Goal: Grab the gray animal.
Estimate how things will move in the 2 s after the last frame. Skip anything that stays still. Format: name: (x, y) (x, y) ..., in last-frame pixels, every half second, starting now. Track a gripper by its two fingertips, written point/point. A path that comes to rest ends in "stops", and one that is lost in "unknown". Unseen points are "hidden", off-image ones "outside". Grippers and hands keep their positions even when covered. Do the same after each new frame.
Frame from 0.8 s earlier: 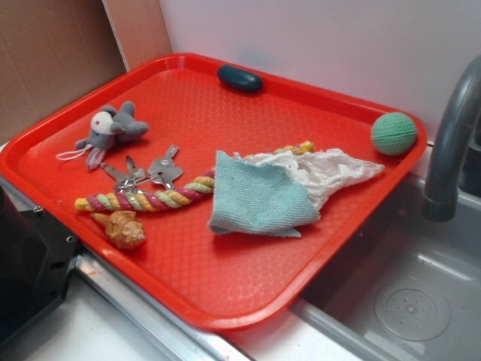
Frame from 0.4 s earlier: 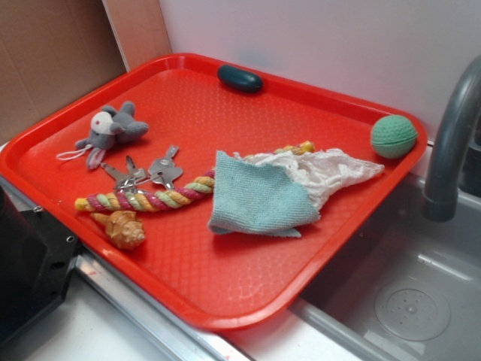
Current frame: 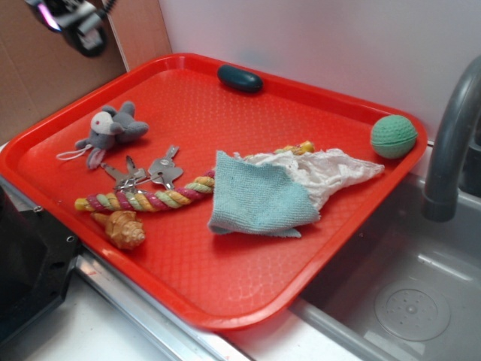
gray plush bunny: (112, 131) (109, 132) (100, 134) (84, 136) (80, 138)
robot's right gripper: (70, 34)/(98, 52) (125, 102)/(143, 123) (107, 119)/(121, 144) (105, 134)/(119, 154) (112, 92)/(130, 105)

